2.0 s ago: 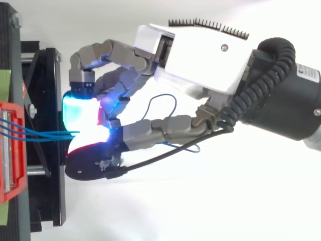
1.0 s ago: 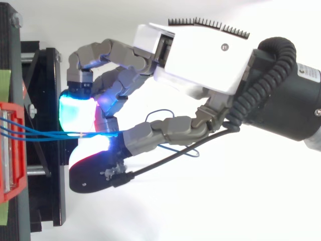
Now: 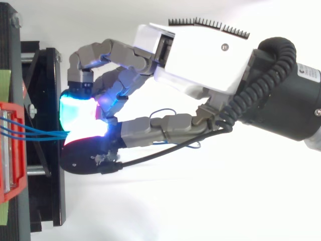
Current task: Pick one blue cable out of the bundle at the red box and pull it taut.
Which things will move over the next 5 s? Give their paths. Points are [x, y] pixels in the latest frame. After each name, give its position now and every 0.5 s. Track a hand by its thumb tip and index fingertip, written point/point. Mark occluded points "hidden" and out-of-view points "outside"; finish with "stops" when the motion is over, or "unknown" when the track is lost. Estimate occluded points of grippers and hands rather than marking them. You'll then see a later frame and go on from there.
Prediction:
blue cable bundle: [100, 134] [101, 135] [101, 135] [101, 135] [102, 135] [102, 135] [101, 135] [101, 135] [102, 136] [102, 139] [103, 140]
five-fingered robot hand: [63, 150]/[78, 132] [62, 148]/[78, 132] [64, 151]/[79, 132] [65, 155]/[79, 132] [67, 158]/[80, 132] [72, 161]/[81, 132] [72, 155]/[82, 132] [72, 154]/[82, 132] [72, 154]/[83, 133] [74, 155]/[86, 136] [76, 158]/[88, 137]

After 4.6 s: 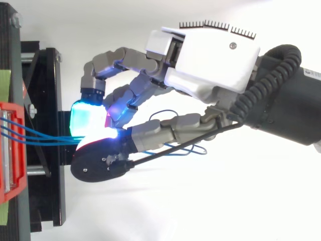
five-fingered robot hand: [75, 155]/[87, 137] [76, 159]/[89, 138] [75, 158]/[91, 138] [75, 159]/[93, 138] [77, 163]/[93, 138] [78, 165]/[93, 138] [77, 163]/[92, 138] [75, 160]/[91, 138] [74, 159]/[90, 139] stops

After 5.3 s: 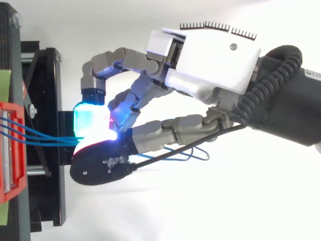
five-fingered robot hand: [73, 159]/[91, 139] [75, 162]/[93, 140] [74, 161]/[93, 140] [74, 162]/[94, 140] [74, 162]/[94, 140] [75, 163]/[96, 140] [76, 164]/[97, 140] [76, 164]/[97, 140] [76, 164]/[96, 140] [79, 165]/[94, 139] [75, 157]/[94, 137]

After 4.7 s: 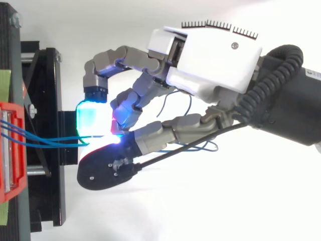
five-fingered robot hand: [80, 164]/[94, 138] [72, 153]/[94, 137] [73, 156]/[94, 138] [73, 155]/[95, 138] [72, 154]/[97, 138] [74, 156]/[99, 138] [77, 162]/[99, 139] [80, 165]/[99, 140] stops

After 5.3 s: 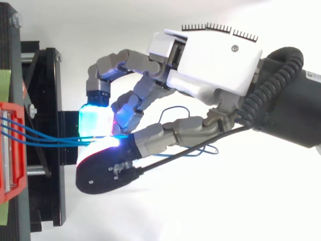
five-fingered robot hand: [79, 168]/[95, 141] [73, 159]/[93, 141] [74, 157]/[91, 139] [76, 157]/[89, 137] [78, 155]/[90, 138] [78, 154]/[91, 138] [82, 157]/[94, 140] [86, 162]/[95, 141] [87, 169]/[95, 141] [83, 162]/[95, 141] [83, 158]/[95, 141]

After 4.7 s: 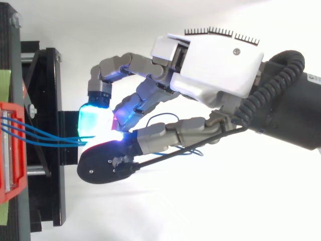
five-fingered robot hand: [81, 156]/[95, 141] [84, 159]/[95, 141] [87, 165]/[96, 141] [80, 162]/[96, 141] [79, 152]/[95, 141] [84, 160]/[95, 141] [89, 169]/[94, 141] [93, 177]/[93, 142] [78, 155]/[93, 141] [79, 151]/[93, 141] [84, 154]/[96, 141]

